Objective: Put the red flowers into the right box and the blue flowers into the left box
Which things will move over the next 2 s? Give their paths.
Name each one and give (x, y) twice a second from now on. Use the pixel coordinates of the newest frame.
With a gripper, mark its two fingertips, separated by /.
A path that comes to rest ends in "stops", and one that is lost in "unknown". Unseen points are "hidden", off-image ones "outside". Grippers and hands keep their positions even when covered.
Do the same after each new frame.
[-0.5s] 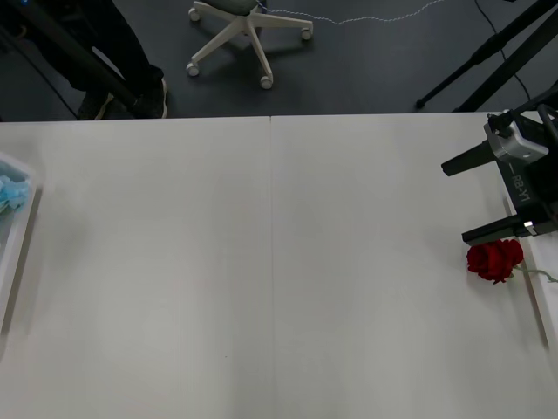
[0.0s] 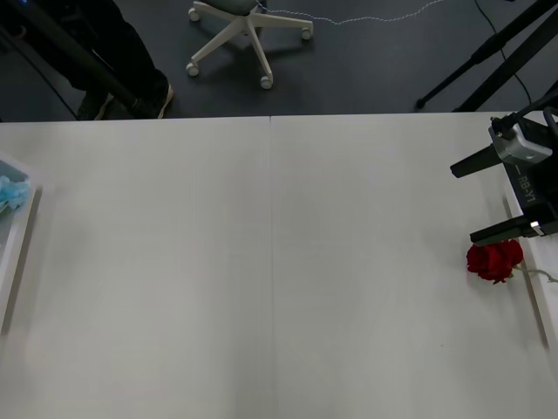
robot's left gripper: outside (23, 245)/(33, 188) (62, 235)/(81, 168) (85, 233)/(101, 162) (85, 233)/(101, 162)

